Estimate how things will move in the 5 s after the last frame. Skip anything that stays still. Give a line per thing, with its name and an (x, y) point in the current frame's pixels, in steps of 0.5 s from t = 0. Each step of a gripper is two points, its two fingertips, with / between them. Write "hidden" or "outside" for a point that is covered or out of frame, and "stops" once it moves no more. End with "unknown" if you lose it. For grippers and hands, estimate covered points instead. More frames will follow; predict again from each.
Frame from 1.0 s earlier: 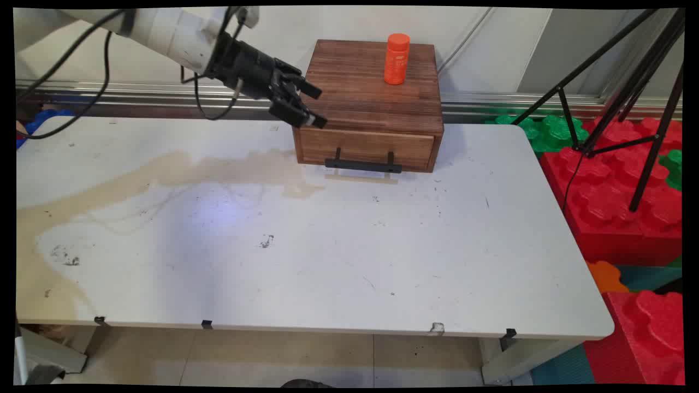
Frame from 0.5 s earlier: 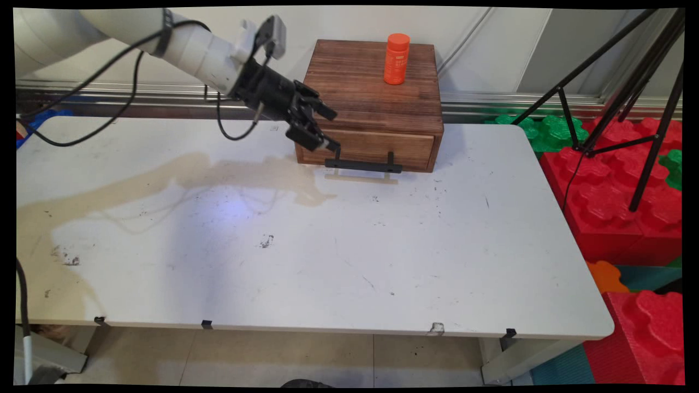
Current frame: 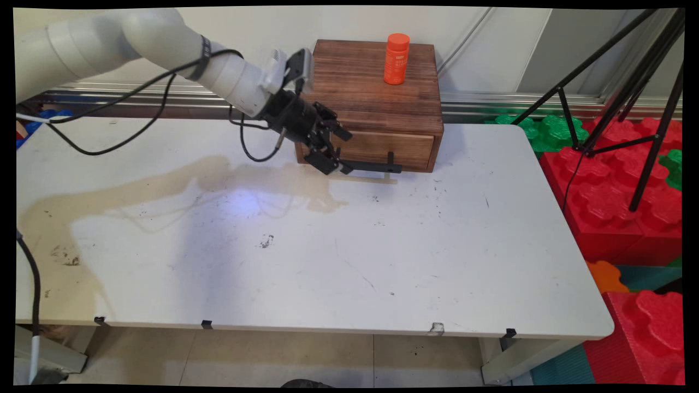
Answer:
wooden drawer with black handle: (369, 116) (369, 116) (369, 116) (369, 116) (369, 116) (369, 116) (369, 117) (369, 120) (369, 126) (368, 134) (368, 143)
black robot gripper: (351, 170)/(351, 136) (356, 177)/(357, 143) (358, 181)/(359, 148) (360, 183)/(362, 150) (363, 186)/(364, 153) (362, 191)/(365, 157) (362, 197)/(365, 163) (362, 201)/(365, 166) (362, 208)/(365, 173) (361, 219)/(365, 182) (360, 230)/(365, 193)

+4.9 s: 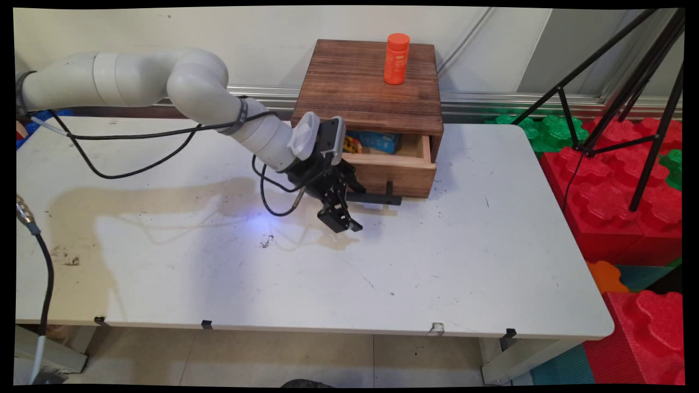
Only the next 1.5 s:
wooden drawer with black handle: (368, 142) (367, 152) (367, 161) (366, 171)
blue box: (372, 138) (372, 146) (372, 154) (372, 162)
small yellow toy: (347, 143) (346, 154) (345, 163) (344, 174)
black robot gripper: (360, 228)/(365, 191) (360, 242)/(365, 203) (360, 255)/(365, 214) (359, 269)/(365, 226)

